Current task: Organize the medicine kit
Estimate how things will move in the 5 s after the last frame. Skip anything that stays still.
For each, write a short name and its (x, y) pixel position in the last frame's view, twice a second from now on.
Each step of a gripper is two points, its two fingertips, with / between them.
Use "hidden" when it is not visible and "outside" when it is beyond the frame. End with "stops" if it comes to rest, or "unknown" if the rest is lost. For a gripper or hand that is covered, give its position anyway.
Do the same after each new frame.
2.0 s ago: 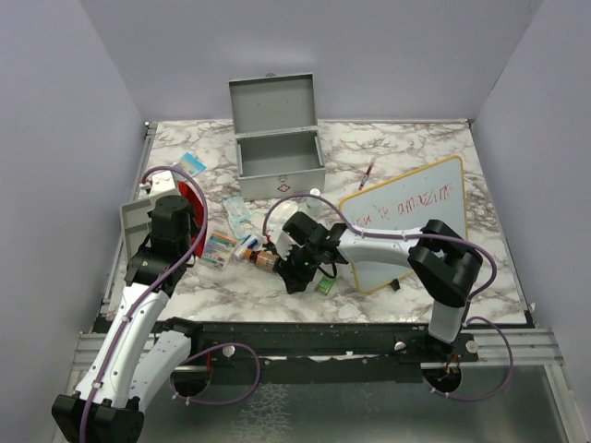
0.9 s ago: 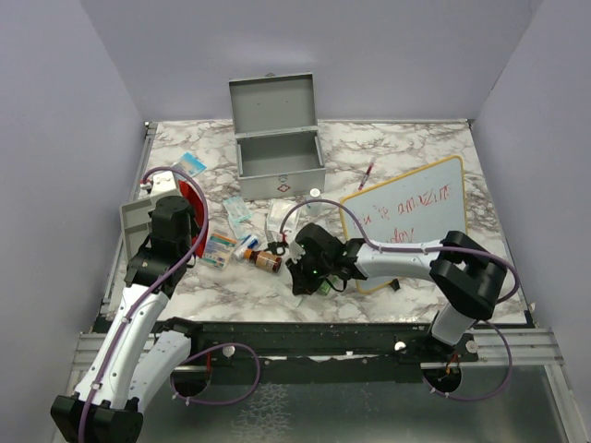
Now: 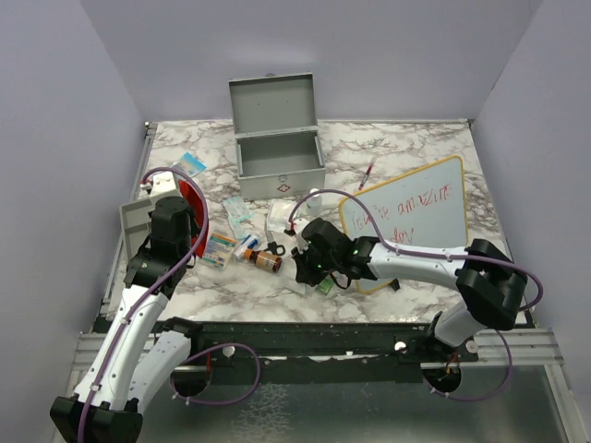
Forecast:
red fabric pouch: (191, 218) (191, 218) (191, 218) (191, 218) (192, 218) (218, 217) (236, 220) (240, 221) (238, 218) stops
small white packet: (295, 287) (301, 287) hidden hidden hidden hidden (253, 210) (241, 207) (240, 208) hidden hidden
robot's left gripper: (184, 214)/(184, 214) (184, 214)/(184, 214) (184, 214)/(184, 214) (184, 214)/(184, 214) (185, 214)/(185, 214) (212, 212)/(212, 212) (234, 215)/(234, 215) (238, 216)/(238, 216) (234, 212)/(234, 212) stops
robot's right gripper: (297, 279)/(298, 279) (299, 275)/(300, 274) (291, 292)/(302, 279) (294, 288)/(297, 284) (298, 286)/(298, 286) (282, 257)/(282, 256) (252, 217)/(253, 217) (240, 208)/(242, 208) (246, 205)/(253, 205) (243, 208)/(249, 207) (234, 201)/(240, 200)

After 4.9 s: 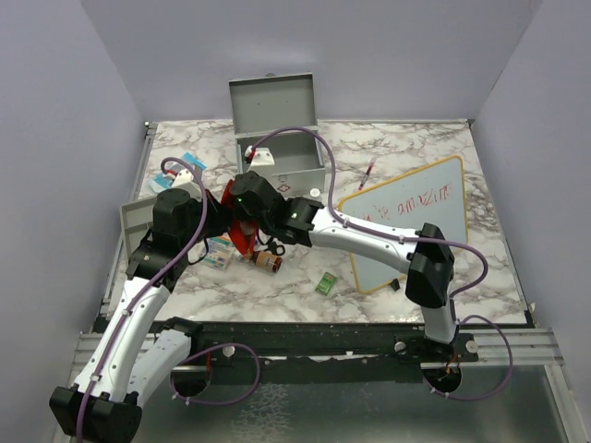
red fabric pouch: (238, 218) (214, 218) (187, 215) (182, 213) (179, 212) (179, 212) (179, 212) (179, 212) (190, 213) (213, 216) (229, 219)
narrow white and teal packet: hidden (238, 228) (238, 228) hidden hidden hidden hidden hidden (237, 220) (248, 209) (240, 213)
robot's left gripper: (235, 212)/(235, 212) (205, 213)/(205, 213) (172, 210)/(172, 210) (165, 210)/(165, 210) (165, 210)/(165, 210) (166, 211)/(166, 211) (166, 211)/(166, 211) (166, 211)/(166, 211) (170, 210)/(170, 210) (203, 210)/(203, 210) (224, 214)/(224, 214)
robot's right gripper: (235, 199)/(240, 198) (242, 209)/(250, 207) (236, 206)/(246, 204) (229, 219)/(239, 215) (229, 228)/(242, 222) (228, 228)/(240, 223) (231, 228)/(238, 225) (234, 227)/(234, 226) (237, 216)/(238, 216) (254, 203)/(254, 203) (241, 208)/(242, 208)

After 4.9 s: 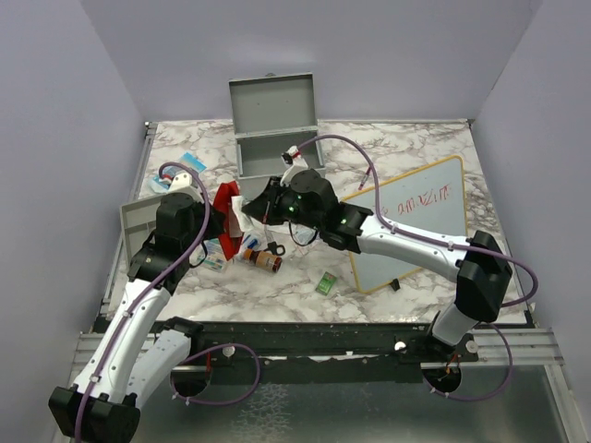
red fabric pouch: (228, 220) (232, 219) (217, 217) (200, 214) (179, 212) stops
narrow white and teal packet: (242, 213) (234, 213) (218, 213) (205, 212) hidden hidden hidden hidden hidden hidden hidden
robot's left gripper: (223, 214)/(223, 214) (228, 212)/(228, 212) (226, 212)/(226, 212) (186, 210)/(186, 210) (168, 212)/(168, 212) stops
robot's right gripper: (244, 208)/(244, 208) (234, 209)/(237, 209) (236, 204)/(244, 203) (234, 201)/(243, 199) (229, 210)/(244, 204) (226, 219)/(244, 208) (228, 221)/(249, 208) (230, 220)/(248, 209) (234, 218)/(242, 213) (239, 220)/(239, 220) (241, 219)/(241, 219)

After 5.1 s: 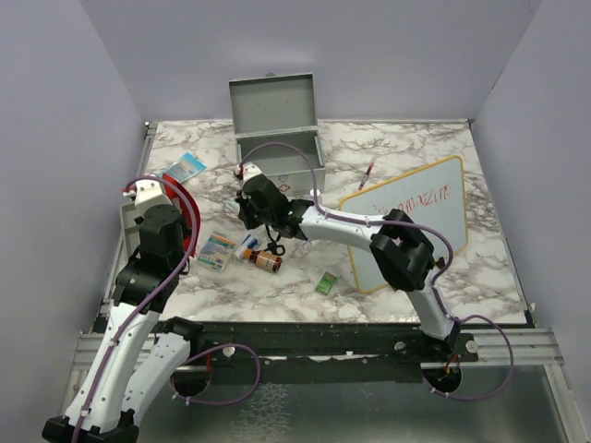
red fabric pouch: (183, 212) (207, 213) (228, 212) (235, 211) (235, 212) (236, 213) (241, 216) (252, 219) (260, 216) (268, 213) (269, 211)
wide white and teal packet: (240, 210) (246, 206) (247, 203) (238, 212) (240, 212) (242, 214) (247, 217) (256, 220) (263, 217) (271, 213) (272, 211)
robot's left gripper: (172, 212)/(172, 212) (201, 214)/(201, 214) (222, 208)/(222, 208) (229, 206)/(229, 206) (229, 207)/(229, 207) (229, 208)/(229, 208) (238, 212)/(238, 212) (247, 215)/(247, 215) (250, 216)/(253, 214) (240, 219)/(260, 211) (211, 221)/(239, 205)
robot's right gripper: (240, 216)/(240, 216) (259, 210)/(259, 210) (254, 208)/(254, 208) (244, 218)/(245, 218) (242, 208)/(242, 209) (242, 206)/(250, 206) (258, 209)/(269, 208) (264, 221)/(270, 220) (270, 216)/(270, 216) (278, 211)/(278, 211) (280, 209)/(280, 209)

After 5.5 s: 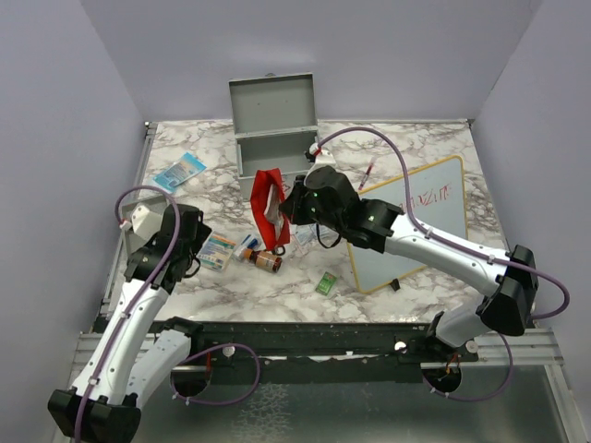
red fabric pouch: (270, 209) (275, 211) (279, 212) (277, 213) (275, 214) (275, 216) (275, 216) (278, 218) (279, 223) (274, 223) (267, 220)
wide white and teal packet: (273, 209) (278, 210) (282, 211) (281, 212) (279, 213) (279, 215) (279, 215) (281, 217) (281, 221) (276, 221) (270, 218)
teal-edged bandage packet: hidden hidden (165, 287) (165, 287) (165, 287) (165, 287) (170, 287) (190, 278) (216, 244) (244, 216) (261, 215)
robot's left gripper: (182, 254)/(200, 229) (171, 278)/(177, 256) (150, 296)/(149, 281) (153, 302)/(151, 286) (154, 300)/(152, 282) (152, 294)/(152, 289) (156, 290)/(156, 290) (177, 285)/(177, 285) (206, 247)/(206, 247) (241, 205)/(241, 205) (258, 208)/(258, 208)
robot's right gripper: (282, 206)/(282, 206) (287, 205)/(287, 205) (291, 210)/(292, 210) (288, 213)/(289, 213) (287, 211)/(287, 211) (286, 212)/(287, 212) (286, 212)/(287, 212) (289, 212)/(290, 212) (290, 215)/(290, 215) (283, 219)/(283, 219) (275, 216)/(276, 216)

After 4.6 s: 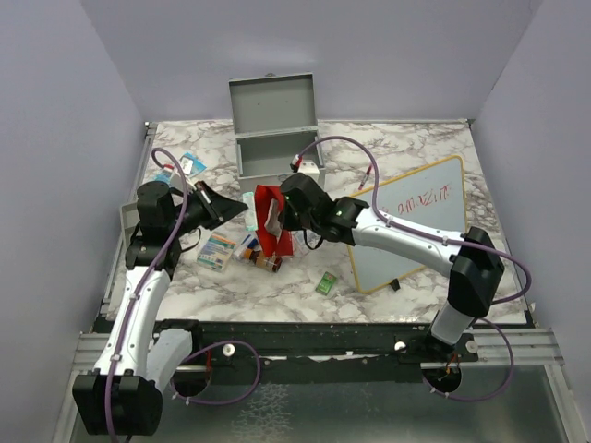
red fabric pouch: (272, 221) (266, 219) (263, 219) (262, 218) (269, 206) (284, 176) (295, 166) (300, 167) (301, 168) (301, 170) (303, 174)
wide white and teal packet: (273, 220) (270, 218) hidden hidden (269, 206) (286, 176) (297, 166) (302, 167) (303, 168) (303, 170) (304, 174)
teal-edged bandage packet: (250, 211) (262, 216) (264, 218) (263, 220) (272, 209) (288, 179) (299, 169) (303, 170) (304, 171) (305, 173) (306, 176)
robot's left gripper: (246, 204)/(246, 204) (260, 212)/(260, 212) (260, 212)/(260, 212) (254, 209)/(262, 204) (248, 201)/(264, 196) (243, 202)/(260, 199) (251, 214)/(262, 210) (266, 210)/(276, 208) (269, 211)/(279, 208) (271, 213)/(281, 211) (277, 212)/(277, 212)
robot's right gripper: (281, 217)/(281, 217) (274, 215)/(274, 215) (271, 215)/(271, 215) (270, 214)/(271, 214) (277, 208)/(277, 208) (298, 166)/(298, 166) (308, 166)/(308, 166) (314, 165)/(314, 165) (313, 166)/(314, 166) (314, 167)/(314, 167) (315, 171)/(315, 171)

